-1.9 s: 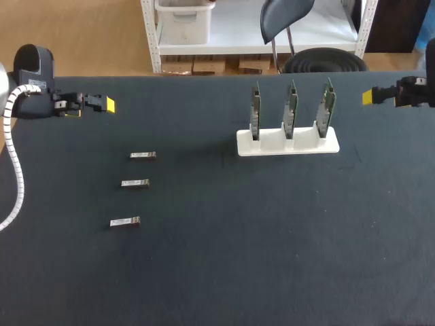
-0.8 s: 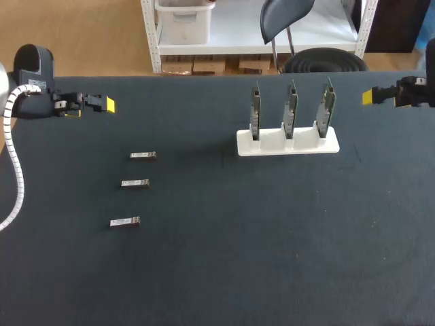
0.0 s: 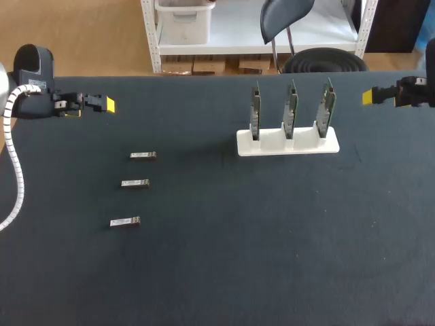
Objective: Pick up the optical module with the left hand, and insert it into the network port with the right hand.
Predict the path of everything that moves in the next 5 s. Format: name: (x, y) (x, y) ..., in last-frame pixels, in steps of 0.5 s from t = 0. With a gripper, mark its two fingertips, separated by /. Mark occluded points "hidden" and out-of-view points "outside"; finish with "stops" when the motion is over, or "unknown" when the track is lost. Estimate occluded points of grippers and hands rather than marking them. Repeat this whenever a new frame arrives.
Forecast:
silver optical module: (143, 156) (143, 156) (143, 156) (143, 156) (143, 156) (143, 156) (143, 156) (143, 156) (143, 156) (143, 149) (143, 137)
robot's left gripper: (80, 112)/(111, 108) (79, 109)/(111, 109) (83, 101)/(107, 119) (108, 108)/(118, 137) (123, 122)/(119, 154) (127, 130)/(127, 159) (130, 137)/(131, 166) (133, 144)/(133, 172) (133, 147)/(134, 174) (133, 157)/(133, 164) (133, 145)/(135, 149)

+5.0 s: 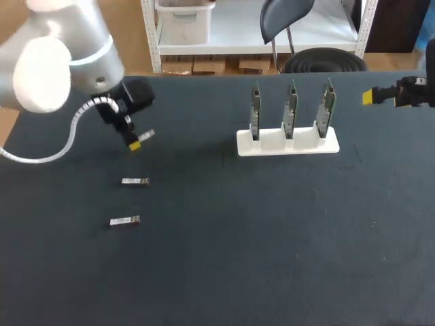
silver optical module: (143, 137) (151, 85) (165, 42) (198, 41) (229, 46) (245, 52) (257, 59) (261, 62) stops
robot's left gripper: (133, 145)/(135, 149) (134, 84)/(137, 86) (157, 52)/(161, 54) (194, 52)/(197, 55) (229, 56)/(230, 60) (249, 65)/(249, 68) (257, 69)/(258, 72) (260, 73)/(261, 76) stops
robot's right gripper: (366, 101)/(395, 103) (366, 101)/(395, 103) (366, 101)/(395, 103) (366, 101)/(395, 103) (366, 101)/(395, 103) (366, 101)/(395, 103) (366, 101)/(395, 103) (366, 101)/(395, 103) (366, 101)/(395, 103) (366, 100)/(395, 102) (361, 78)/(387, 63)

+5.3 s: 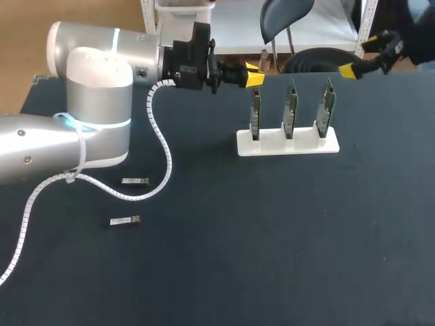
robot's left gripper: (261, 74)/(262, 78) (261, 74)/(262, 78) (261, 74)/(262, 78) (261, 74)/(262, 78) (261, 74)/(262, 78) (261, 74)/(262, 78) (261, 74)/(262, 78) (261, 74)/(262, 78) (261, 74)/(263, 80) (249, 70)/(255, 92) (243, 85)/(247, 107)
robot's right gripper: (343, 71)/(363, 49) (315, 73)/(320, 43) (296, 69)/(293, 44) (286, 70)/(277, 48) (276, 67)/(269, 44) (268, 68)/(260, 46) (265, 66)/(258, 45) (263, 62)/(261, 55) (264, 64)/(263, 60) stops

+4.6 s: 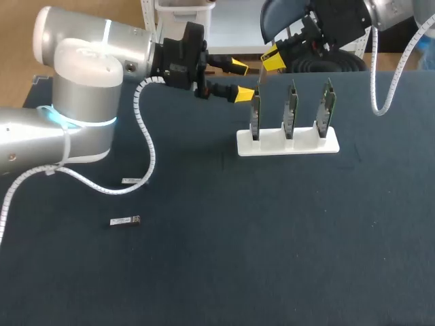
silver optical module: (263, 70) (263, 70) (267, 68) (268, 69) (267, 71) (260, 76) (258, 78) (256, 80) stops
robot's left gripper: (246, 71)/(251, 94) (243, 88)/(247, 110) (246, 98)/(249, 119) stops
robot's right gripper: (265, 65)/(264, 62) (266, 64)/(265, 61) (269, 63)/(268, 59) (270, 64)/(269, 60) (269, 65)/(268, 62) (263, 72)/(261, 68) (257, 74)/(256, 70) stops

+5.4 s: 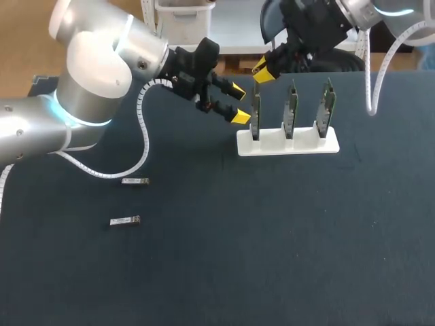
silver optical module: (256, 84) (256, 96) stops
robot's right gripper: (256, 78)/(256, 74) (257, 82)/(256, 74) (262, 81)/(260, 65) (257, 77)/(257, 77) (254, 80)/(254, 80) (255, 84)/(255, 84) (254, 85)/(254, 85) (259, 69)/(259, 69) (296, 70)/(296, 70) (310, 79)/(310, 79) (307, 84)/(307, 84)

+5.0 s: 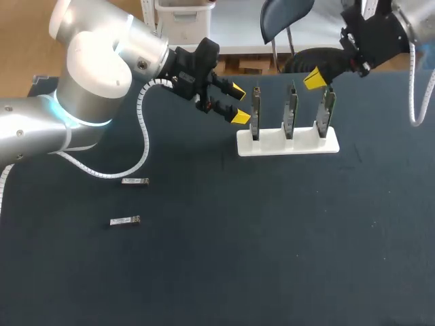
robot's left gripper: (243, 97)/(247, 118) (243, 97)/(247, 118) (243, 97)/(247, 118) (228, 92)/(232, 117) (170, 115)/(176, 142) (136, 144)/(139, 177) (127, 159)/(125, 192) (129, 167)/(124, 197) (131, 170)/(127, 201) (129, 176)/(126, 201) (129, 186)/(129, 190)
robot's right gripper: (306, 84)/(306, 84) (306, 88)/(305, 87) (308, 95)/(302, 80) stops

